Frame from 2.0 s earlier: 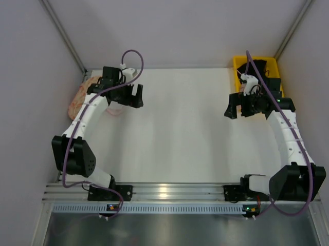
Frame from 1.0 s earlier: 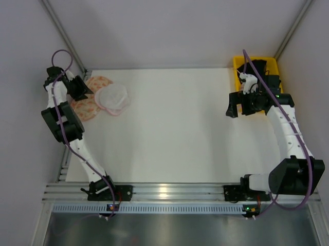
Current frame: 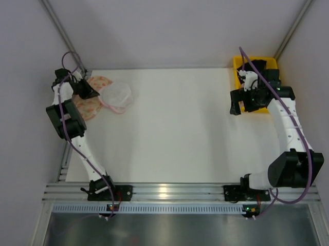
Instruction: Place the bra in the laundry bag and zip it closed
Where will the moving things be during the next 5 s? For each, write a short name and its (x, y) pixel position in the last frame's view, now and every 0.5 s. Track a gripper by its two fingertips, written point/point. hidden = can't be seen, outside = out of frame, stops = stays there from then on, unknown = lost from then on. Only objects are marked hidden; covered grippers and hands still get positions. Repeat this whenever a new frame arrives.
pink-rimmed mesh laundry bag: (116, 97) (147, 104) (168, 113) (173, 110) (164, 106) (158, 103) (154, 101) stops
pink satin bra: (251, 95) (251, 95) (251, 95) (251, 95) (251, 95) (251, 95) (251, 95) (251, 95) (251, 95) (251, 92) (250, 83)
robot's left gripper: (100, 94)/(100, 94) (140, 90)/(140, 90) (157, 94)/(157, 94) (165, 87)/(165, 87) (145, 86)/(145, 86) (129, 84)/(129, 84) (115, 89)/(126, 80) (109, 80)/(124, 78) (111, 87)/(126, 84) (111, 88)/(126, 86) (124, 87)/(138, 89)
robot's right gripper: (231, 112)/(248, 107) (230, 112)/(246, 107) (227, 113)/(243, 109) (226, 113)/(241, 109) (224, 113)/(238, 110) (224, 114)/(238, 111) (236, 96)/(251, 93) (260, 85)/(275, 86) (252, 93)/(263, 91) (257, 94)/(257, 94) (266, 68)/(266, 68)

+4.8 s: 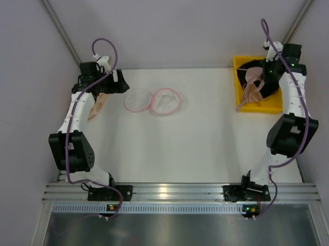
pink satin bra: (252, 88) (245, 75) (234, 77) (228, 78) (227, 82) (216, 99) (197, 130) (184, 138) (184, 119) (185, 134) (183, 145)
robot's left gripper: (115, 88)/(129, 87) (150, 88)/(162, 95) (194, 104)/(207, 116) (198, 98)/(213, 106) (204, 94)/(205, 94) (180, 97)/(180, 97) (161, 135)/(161, 135) (152, 132)/(152, 132) (151, 115)/(151, 115) (145, 131)/(145, 131) (149, 134)/(149, 134)
robot's right gripper: (262, 78)/(262, 78) (258, 66)/(258, 66) (242, 73)/(242, 73) (241, 71)/(241, 71) (245, 71)/(245, 71) (242, 97)/(242, 97) (224, 129)/(224, 129) (208, 139)/(208, 139) (209, 115)/(209, 115) (223, 136)/(223, 136) (210, 156)/(210, 156)

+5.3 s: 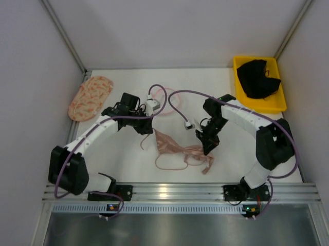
pink satin bra: (181, 150) (183, 134) stops
robot's left gripper: (152, 132)/(152, 132) (149, 114)/(156, 117) (159, 130)/(163, 139) (174, 135)/(177, 143) (156, 115)/(163, 121) (153, 118)/(160, 125) (151, 118)/(158, 124) (138, 119)/(147, 122) (138, 128)/(145, 130) (143, 133)/(150, 136) (144, 136)/(151, 138)
robot's right gripper: (205, 154)/(205, 154) (208, 126)/(211, 120) (217, 144)/(222, 142) (218, 158)/(221, 153) (218, 163)/(219, 160) (222, 143)/(222, 143) (199, 138)/(199, 138) (190, 139)/(190, 139) (191, 145)/(193, 142) (191, 139)/(195, 134) (195, 133)/(200, 127)

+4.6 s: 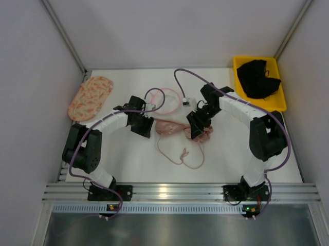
robot's left gripper: (143, 135)/(150, 137) (145, 134)/(152, 136) (151, 133)/(151, 133) (168, 129)/(168, 129) (172, 139)/(174, 139) (170, 125)/(175, 130) (176, 148)/(181, 155) (182, 151)/(187, 159) (179, 157)/(179, 157) (181, 118)/(181, 118) (186, 117)/(186, 117)
robot's right gripper: (192, 138)/(196, 133) (197, 132)/(202, 127) (200, 130)/(204, 126) (202, 133)/(206, 128) (204, 137)/(208, 132) (203, 136)/(208, 132) (212, 131)/(217, 128) (222, 134)/(228, 131) (225, 133)/(231, 130) (221, 133)/(227, 131) (217, 134)/(225, 135)

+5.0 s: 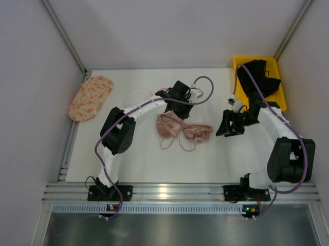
pink satin bra: (182, 130) (182, 130) (182, 130) (182, 130) (184, 129) (188, 129) (190, 132) (191, 132) (188, 132) (188, 123) (189, 111)
robot's left gripper: (187, 117)/(187, 117) (160, 106)/(172, 111) (140, 123)/(150, 122) (155, 126)/(161, 125) (160, 124)/(160, 123) (178, 120)/(178, 120) (196, 128)/(196, 128) (199, 126)/(199, 126) (199, 125)/(200, 125) (175, 103)/(186, 108) (170, 108)/(181, 120)
robot's right gripper: (217, 135)/(225, 135) (214, 132)/(221, 135) (210, 130)/(218, 134) (204, 134)/(211, 137) (203, 133)/(206, 134) (200, 131)/(201, 131) (196, 130)/(200, 131) (194, 129)/(201, 131) (196, 132)/(196, 132) (195, 128)/(195, 128) (192, 113)/(192, 113)

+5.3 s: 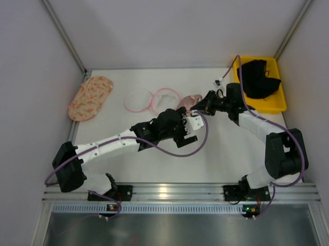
pink-rimmed mesh laundry bag: (154, 101) (154, 101) (154, 101) (154, 101) (154, 101) (154, 101) (154, 101) (155, 104) (155, 104) (162, 111) (164, 114)
pink satin bra: (189, 105) (188, 107) (182, 105) (165, 93) (144, 77) (141, 79) (142, 84) (142, 91) (143, 92) (156, 109) (160, 107)
robot's left gripper: (183, 119)/(190, 137) (181, 108)/(188, 125) (181, 118)/(182, 118) (164, 102)/(164, 103) (145, 82)/(146, 83) (143, 81)/(144, 81) (144, 90)/(145, 90) (142, 96)/(143, 96) (145, 97)/(145, 97) (158, 117)/(158, 117) (173, 115)/(173, 115)
robot's right gripper: (191, 109)/(191, 109) (188, 112)/(188, 112) (187, 117)/(187, 117) (193, 83)/(203, 82) (185, 79)/(195, 77) (177, 97)/(183, 98) (178, 97)/(178, 97) (180, 104)/(181, 104) (178, 104)/(178, 104) (179, 107)/(179, 107) (180, 114)/(180, 114)

